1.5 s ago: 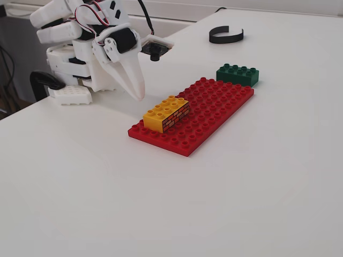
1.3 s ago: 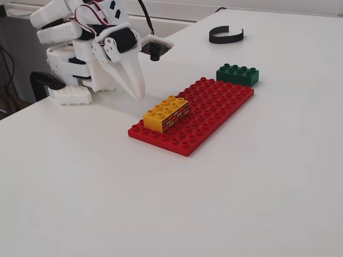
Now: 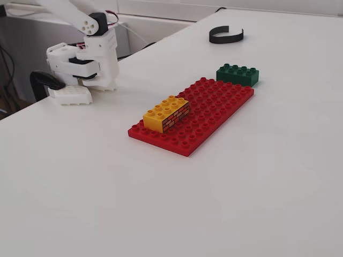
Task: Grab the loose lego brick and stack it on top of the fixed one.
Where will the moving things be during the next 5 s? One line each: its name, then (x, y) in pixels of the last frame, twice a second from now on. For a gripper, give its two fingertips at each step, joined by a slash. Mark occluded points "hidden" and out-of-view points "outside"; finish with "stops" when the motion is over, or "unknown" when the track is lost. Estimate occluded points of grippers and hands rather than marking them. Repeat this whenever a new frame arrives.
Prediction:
green lego brick: (237, 76) (237, 76) (237, 76) (237, 76) (251, 47) (243, 18) (187, 62) (167, 91) (161, 99) (162, 100) (165, 101)
white robot gripper: outside (225, 34)/(229, 32) (231, 58)/(245, 51) (232, 79)/(249, 70) (244, 54)/(256, 46) (230, 24)/(248, 22) (172, 62)/(203, 69) (153, 91)/(178, 100) (148, 99)/(172, 109) (148, 104)/(174, 115) (149, 107)/(181, 118)

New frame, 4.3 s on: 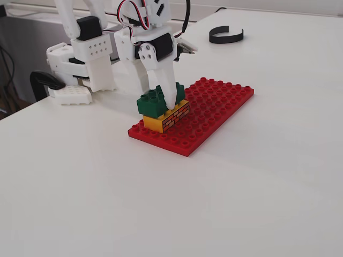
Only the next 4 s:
white robot gripper: (147, 100)/(171, 109) (148, 112)/(179, 124) (154, 86)/(184, 93) (161, 50)/(190, 50) (165, 29)/(193, 24) outside (143, 93)/(147, 91) (138, 101)/(141, 99) (138, 101)/(141, 100)

